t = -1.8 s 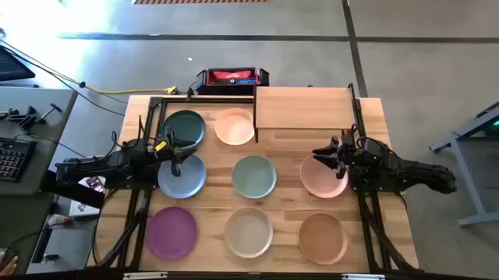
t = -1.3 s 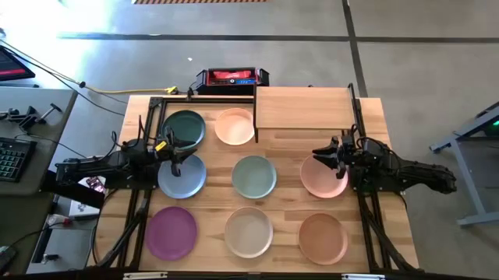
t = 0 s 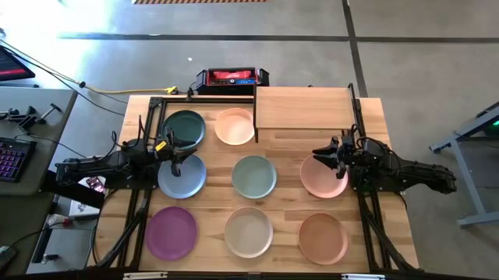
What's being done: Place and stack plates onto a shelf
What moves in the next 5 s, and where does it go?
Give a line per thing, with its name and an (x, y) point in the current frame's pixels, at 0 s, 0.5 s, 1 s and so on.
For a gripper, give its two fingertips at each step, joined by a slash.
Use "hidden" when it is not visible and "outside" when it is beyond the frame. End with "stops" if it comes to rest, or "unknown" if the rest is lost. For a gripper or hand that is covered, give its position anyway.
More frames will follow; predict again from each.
robot's left gripper: (196, 144)/(197, 150) (196, 144)/(197, 150) (195, 142)/(195, 147) (190, 135)/(190, 140) (183, 125)/(183, 129) (167, 110)/(166, 114) (170, 97)/(172, 103) (176, 102)/(178, 108) (180, 109)/(183, 114) (183, 115)/(186, 120) (186, 124)/(188, 129)
robot's right gripper: (313, 156)/(312, 152) (313, 156)/(312, 152) (313, 156)/(312, 152) (313, 156)/(312, 152) (313, 154)/(313, 151) (341, 140)/(338, 135) (336, 136)/(335, 131) (315, 157)/(316, 155) (303, 176)/(307, 175) (300, 186)/(305, 184) (302, 187)/(307, 185)

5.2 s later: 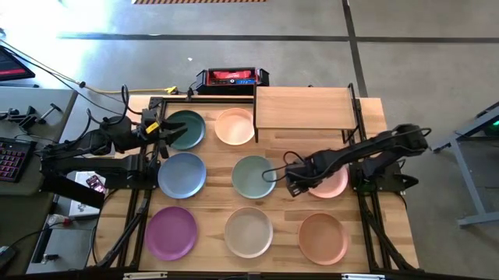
pink plate: (324, 175) (324, 175) (325, 175) (320, 175) (314, 176) (309, 174) (309, 163) (309, 148) (304, 124) (310, 103) (322, 106)
robot's left gripper: (186, 124)/(188, 129) (186, 124)/(188, 129) (186, 124)/(188, 129) (186, 124)/(188, 128) (186, 124)/(188, 129) (186, 124)/(188, 129) (186, 123)/(188, 128) (185, 120)/(187, 125) (184, 118)/(186, 123) (182, 115)/(185, 120) (181, 114)/(184, 118)
robot's right gripper: (302, 187)/(307, 184) (304, 188)/(308, 186) (306, 187)/(307, 187) (302, 189)/(302, 189) (297, 185)/(297, 185) (297, 186)/(297, 186) (298, 182)/(298, 182) (299, 163)/(299, 163) (298, 141)/(298, 141) (305, 122)/(305, 122) (314, 124)/(314, 124)

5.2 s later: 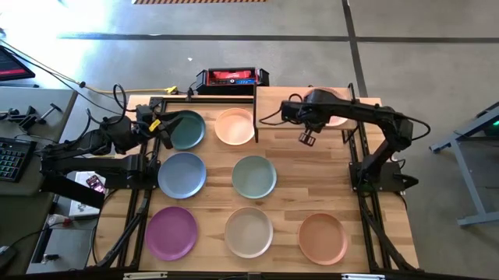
robot's left gripper: (180, 113)/(183, 117) (180, 113)/(183, 117) (180, 113)/(183, 117) (181, 114)/(184, 118) (187, 144)/(189, 148) (193, 163)/(196, 165) (192, 177)/(196, 179) (195, 184)/(199, 186) (199, 186)/(203, 189) (198, 187)/(202, 190) (198, 192)/(199, 193)
robot's right gripper: (317, 124)/(317, 124) (319, 124)/(319, 124) (316, 122)/(317, 120) (307, 118)/(309, 116) (293, 133)/(296, 131) (291, 149)/(293, 147) (291, 159)/(294, 157) stops

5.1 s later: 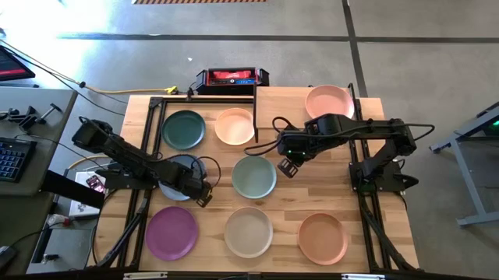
blue plate: (182, 177) (194, 184) (207, 184) (219, 180) (228, 172) (232, 167) (232, 167) (232, 168) (232, 170) (244, 170) (267, 148)
robot's left gripper: (198, 194)/(199, 194) (204, 202)/(204, 202) (204, 205)/(204, 205) (205, 201)/(205, 201) (212, 185)/(212, 185) (213, 181)/(213, 181) (214, 181)/(214, 181) (214, 180)/(213, 180) (214, 182)/(211, 185) (214, 179)/(211, 185) (212, 162)/(210, 169)
robot's right gripper: (291, 158)/(293, 155) (291, 158)/(293, 155) (288, 158)/(291, 154) (280, 155)/(287, 150) (272, 157)/(280, 153) (259, 160)/(266, 156) (256, 163)/(261, 160) (255, 161)/(256, 161) (255, 162)/(255, 162) (267, 159)/(267, 159) (290, 142)/(290, 142)

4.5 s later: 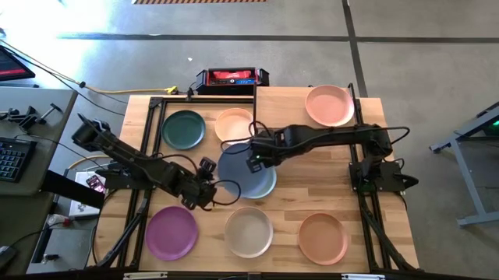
blue plate: (244, 170) (267, 148) (288, 121) (304, 99) (317, 94) (329, 98) (337, 100) (333, 98) (331, 100) (329, 103) (328, 103)
robot's left gripper: (214, 179)/(211, 185) (212, 162)/(210, 169) (205, 144)/(205, 150) (199, 126)/(200, 132) (195, 117)/(197, 123) stops
robot's right gripper: (267, 159)/(267, 159) (290, 142)/(290, 142) (315, 115)/(315, 115) (332, 98)/(332, 98) (341, 105)/(341, 105) (354, 115)/(354, 115) (350, 117)/(350, 117) (345, 116)/(345, 116) (345, 116)/(345, 116) (341, 115)/(344, 119) (339, 118)/(342, 122)

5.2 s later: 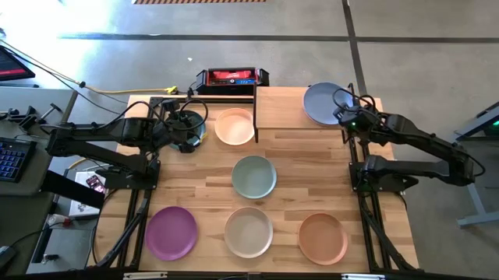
dark green plate: (183, 130) (183, 130) (183, 130) (183, 130) (183, 130) (183, 130) (183, 130) (182, 130) (182, 133) (189, 138) (195, 143)
robot's left gripper: (194, 114)/(196, 120) (193, 119)/(196, 126) (184, 131)/(187, 137) (181, 142)/(184, 147) (186, 140)/(190, 145) (190, 142)/(194, 146) (188, 144)/(191, 148) (191, 145)/(192, 146) (185, 149)/(185, 149) (181, 155)/(181, 156) (177, 162)/(177, 162)
robot's right gripper: (339, 119)/(342, 123) (314, 126)/(317, 128) (288, 146)/(290, 147) (269, 173)/(271, 173) (269, 181)/(271, 181) (270, 185)/(272, 184) (270, 185)/(272, 184) (270, 185)/(272, 184) (268, 181)/(270, 180) (268, 177)/(270, 176) (267, 174)/(269, 173)

